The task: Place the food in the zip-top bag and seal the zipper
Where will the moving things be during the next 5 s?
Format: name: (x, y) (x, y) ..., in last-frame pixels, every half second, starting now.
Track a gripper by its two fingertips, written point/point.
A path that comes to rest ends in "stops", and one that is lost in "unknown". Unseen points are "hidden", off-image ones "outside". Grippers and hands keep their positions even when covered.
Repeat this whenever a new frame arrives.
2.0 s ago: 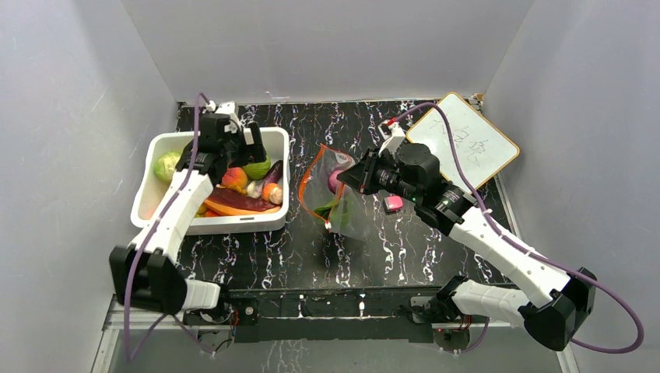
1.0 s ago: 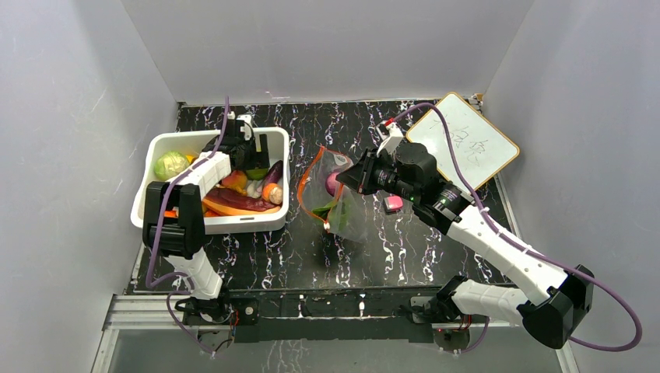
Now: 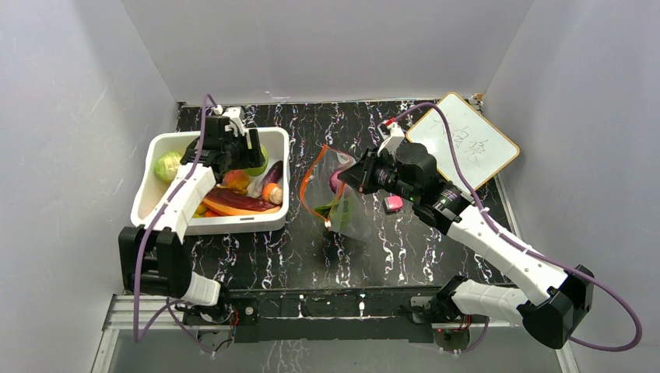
green cabbage: (254, 161) (265, 163) (280, 161) (302, 167) (309, 174) (310, 178) (312, 183) (329, 191) stops
robot's left gripper: (245, 161)/(264, 159) (257, 166)/(273, 166) (272, 166)/(284, 166) (294, 167)/(303, 168) (303, 178)/(313, 179) (302, 180)/(313, 181) (301, 184)/(316, 185) (297, 180)/(315, 183) (291, 178)/(302, 181) (300, 186)/(302, 187) (305, 177)/(305, 177)

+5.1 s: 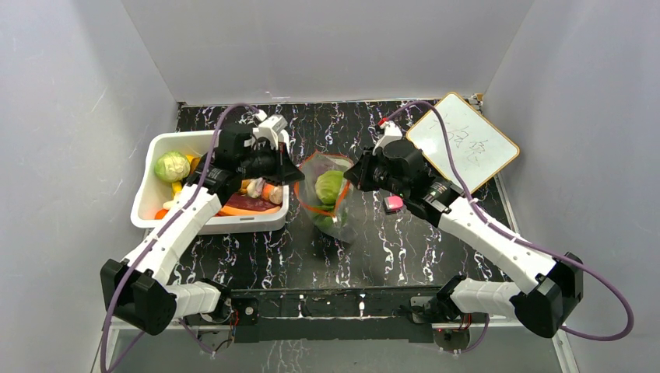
clear zip-top bag with orange zipper: (326, 195) (332, 187) (338, 194) (342, 197) (342, 197) (342, 197) (342, 197) (342, 197) (341, 196) (337, 195) (330, 189)
green cabbage: (331, 188) (334, 180) (347, 188) (349, 191) (347, 190) (348, 190) (348, 190) (348, 191) (346, 190) (343, 189) (337, 182)
beige garlic bulb: (275, 195) (275, 195) (275, 195) (275, 195) (275, 195) (275, 195) (275, 197) (274, 196) (273, 188) (272, 174) (281, 167)
purple onion: hidden (321, 163) hidden (367, 188) (366, 186) (366, 186) (366, 186) (366, 186) (365, 186) (362, 186) (354, 181)
dark green leafy vegetable: (326, 218) (327, 210) (342, 216) (346, 218) (345, 218) (345, 218) (345, 218) (345, 218) (344, 218) (341, 217) (333, 211)
robot's left gripper: (306, 176)/(306, 176) (314, 166)/(314, 166) (302, 168)/(314, 170) (270, 162)/(297, 164) (253, 182)/(269, 179) (264, 194)/(281, 192) (269, 198)/(283, 195) (271, 197)/(279, 196) (266, 191)/(275, 190) (266, 173)/(275, 172) (284, 167)/(291, 168)
robot's right gripper: (346, 173)/(346, 173) (355, 169)/(355, 169) (350, 169)/(350, 169) (349, 172)/(349, 172) (350, 172)/(350, 172) (351, 171)/(351, 171) (351, 171)/(351, 171) (350, 172)/(350, 172) (349, 172)/(349, 172) (343, 168)/(343, 168) (340, 157)/(340, 157)

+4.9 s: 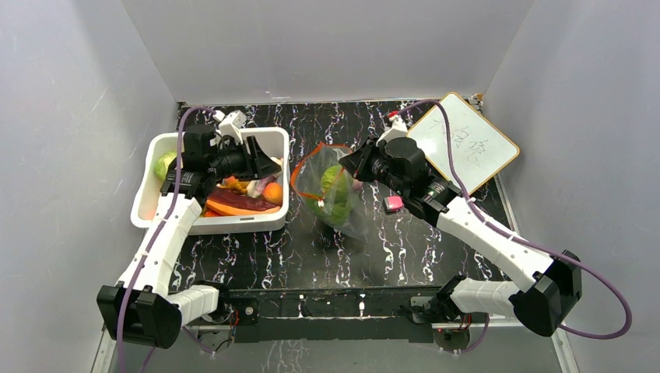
clear zip-top bag with orange zipper: (330, 190) (332, 189) (328, 188) (329, 190) (330, 192) (331, 194) (335, 199) stops
green cabbage: (336, 182) (338, 182) (333, 181) (334, 184) (335, 186) (337, 187) (340, 191) stops
beige garlic bulb: (275, 166) (297, 169) (310, 169) (317, 172) (328, 184) (339, 198) (346, 204) stops
purple onion: (354, 181) (356, 181) (350, 180) (352, 183) (354, 185) (356, 186) (359, 189) stops
dark green leafy vegetable: (333, 211) (334, 210) (330, 209) (330, 212) (331, 215) (333, 217) (337, 221) stops
robot's left gripper: (273, 168)/(280, 168) (296, 172)/(303, 173) (310, 173)/(317, 173) (315, 175)/(323, 176) (313, 178)/(328, 178) (304, 169)/(324, 170) (286, 170)/(312, 172) (248, 164)/(271, 162) (223, 179)/(243, 174) (228, 192)/(246, 188) (234, 192)/(242, 191)
robot's right gripper: (341, 159)/(341, 159) (339, 159)/(339, 159) (335, 159)/(335, 159) (333, 160)/(333, 160) (332, 161)/(332, 161) (338, 166)/(338, 166) (345, 174)/(345, 174) stops

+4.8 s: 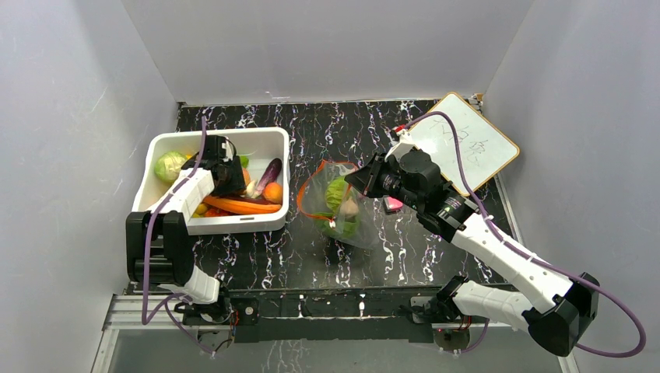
knobbly orange food piece: hidden hidden hidden hidden hidden hidden (253, 159) (283, 158) (307, 186) (316, 197) (321, 200)
robot's left gripper: (231, 192)/(244, 190) (237, 189)/(243, 188) (223, 187)/(244, 183) (230, 193)/(245, 190) (236, 184)/(239, 183) (238, 171)/(241, 170) (257, 168)/(260, 167) (283, 168)/(285, 169) (306, 182)/(308, 183) (287, 177)/(305, 181) (249, 163)/(279, 164)
robot's right gripper: (347, 177)/(347, 177) (346, 177)/(346, 177) (345, 177)/(345, 177) (345, 176)/(345, 176) (345, 176)/(345, 176) (345, 177)/(345, 177) (348, 172)/(348, 172) (340, 167)/(340, 167) (337, 166)/(337, 166) (340, 164)/(340, 164) (347, 168)/(347, 168)

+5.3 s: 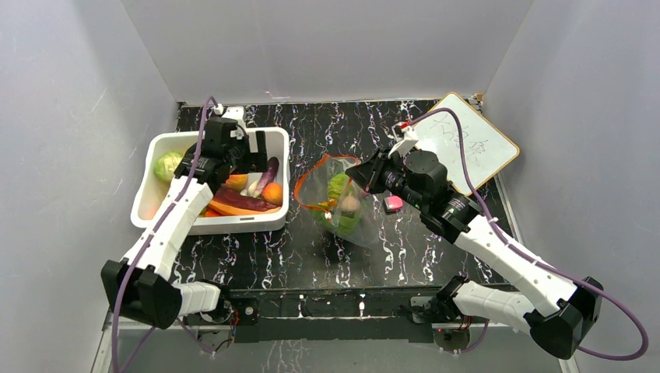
beige garlic bulb: (351, 204) (351, 205) (351, 206) (352, 206) (352, 206) (351, 206) (350, 206) (347, 205) (342, 201) (338, 196) (337, 196)
knobbly orange food piece: (325, 205) (325, 207) (325, 208) (327, 208) (326, 208) (326, 208) (324, 208) (321, 208) (317, 203) (313, 198) (312, 198)
orange-red peach: (235, 179) (236, 179) (237, 179) (239, 179) (239, 179) (238, 175) (247, 169) (266, 162) (282, 157) (308, 167) (315, 176)
dark green leafy vegetable: (339, 221) (339, 221) (339, 222) (341, 223) (340, 223) (340, 223) (339, 222) (336, 221) (331, 217) stops
robot's left gripper: (235, 163)/(266, 162) (223, 166)/(246, 164) (227, 176)/(249, 174) (234, 174)/(251, 174) (235, 177)/(252, 175) (234, 175)/(249, 173) (234, 168)/(250, 166) (251, 162)/(265, 160) (269, 156)/(278, 154) (296, 162)/(301, 161) (308, 170)/(316, 169)
robot's right gripper: (348, 170)/(348, 170) (347, 171)/(347, 171) (347, 172)/(347, 172) (347, 171)/(347, 171) (348, 171)/(348, 171) (348, 171)/(348, 171) (347, 171)/(347, 171) (345, 171)/(345, 171) (338, 168)/(338, 168) (334, 163)/(334, 163) (330, 161)/(330, 161)

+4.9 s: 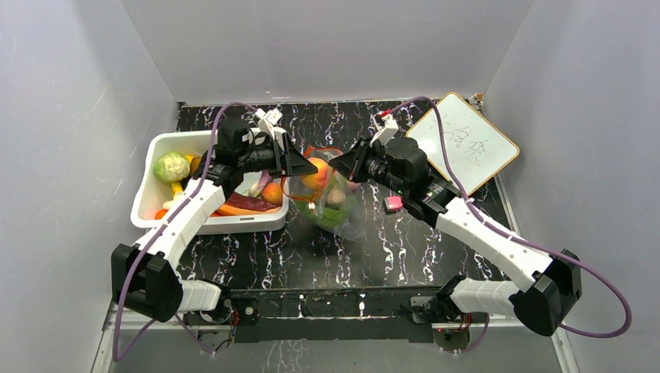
clear zip-top bag with orange zipper: (327, 192) (331, 193) (332, 193) (331, 195) (323, 185) (345, 197) (339, 199) stops
green cabbage: (332, 182) (334, 184) (333, 182) (335, 185) (325, 178) (351, 190) stops
beige garlic bulb: (336, 196) (341, 197) (340, 196) (344, 202) hidden (363, 205) (355, 203) (360, 204) (360, 206) stops
orange-red peach: (316, 173) (312, 186) (308, 187) (314, 189) (321, 184) (332, 194) (323, 196) stops
dark green leafy vegetable: (326, 214) (333, 214) (333, 213) (331, 218) (318, 214) (353, 219) (345, 219) (350, 221) (350, 223) stops
robot's left gripper: (310, 171)/(317, 170) (294, 167)/(313, 169) (284, 182)/(296, 183) (301, 183)/(301, 183) (307, 173)/(308, 173) (312, 170)/(315, 170) (271, 154)/(298, 158) (206, 153)/(233, 147) (189, 176)/(211, 166) (193, 185)/(211, 176) (198, 192)/(212, 184)
robot's right gripper: (330, 161)/(330, 161) (333, 163)/(333, 163) (335, 162)/(335, 162) (339, 167)/(339, 167) (342, 168)/(342, 168) (347, 172)/(347, 172) (348, 170)/(348, 170) (350, 169)/(350, 169) stops

